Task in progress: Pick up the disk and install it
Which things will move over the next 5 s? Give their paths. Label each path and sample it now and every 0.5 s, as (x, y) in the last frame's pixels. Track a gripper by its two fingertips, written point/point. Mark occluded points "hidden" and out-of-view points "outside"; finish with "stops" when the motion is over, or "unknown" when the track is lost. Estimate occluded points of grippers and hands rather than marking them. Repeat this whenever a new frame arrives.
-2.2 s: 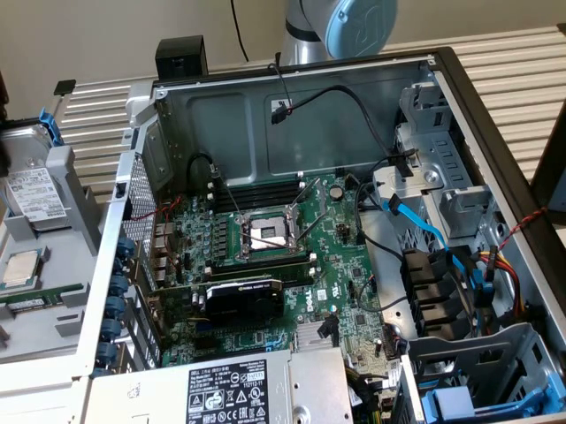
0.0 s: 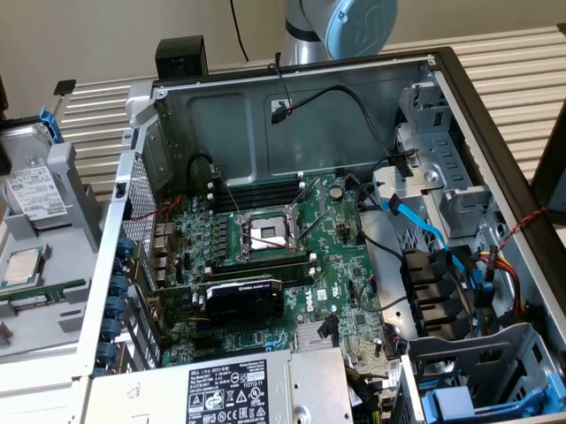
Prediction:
hard disk in blue caddy: (28, 177) (28, 177) (28, 177) (28, 176) (27, 175) (26, 174) (25, 172) (21, 164) (17, 154) (12, 143) (8, 126)

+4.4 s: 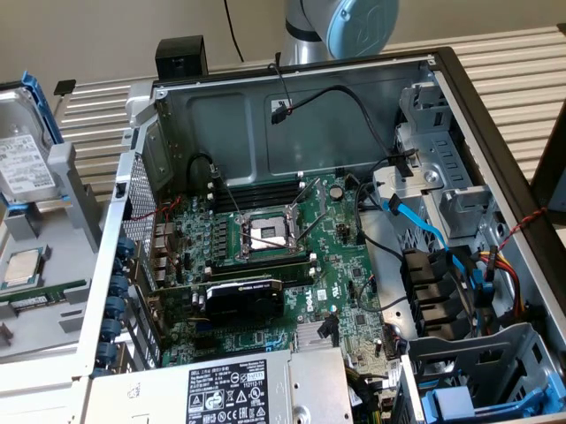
hard disk in blue caddy: (13, 147) (9, 130) (5, 112) (1, 95) (3, 80) (7, 65) (10, 50) (16, 36) (26, 23) (37, 11) (50, 3)

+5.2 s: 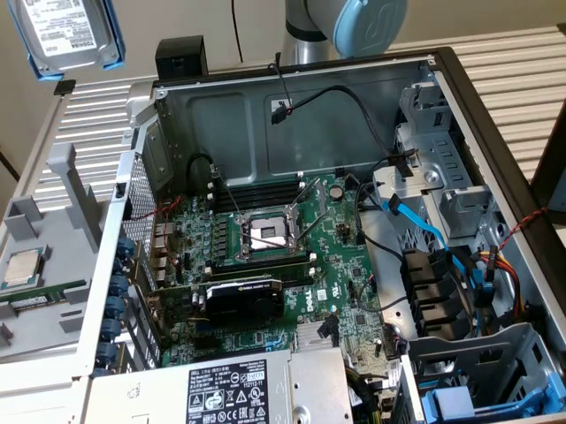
hard disk in blue caddy: (55, 0) (67, 0) (77, 0) (87, 0) (97, 0) (111, 0) (128, 0) (135, 4) (142, 9) (153, 15) (165, 21)

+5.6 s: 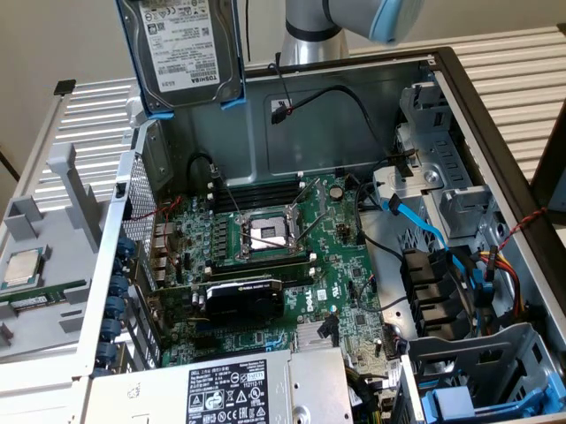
hard disk in blue caddy: (180, 28) (191, 35) (203, 42) (215, 49) (227, 56) (239, 62) (251, 68) (263, 74) (275, 81) (287, 91) (294, 97)
black robot gripper: outside (152, 6)/(154, 2) (164, 13)/(167, 8) (177, 20)/(179, 14) (190, 29)/(191, 22) (202, 38)/(203, 31) (214, 48)/(216, 40) (227, 57)/(228, 49) (238, 68)/(239, 58) (249, 79)/(250, 69) (256, 86)/(256, 75)

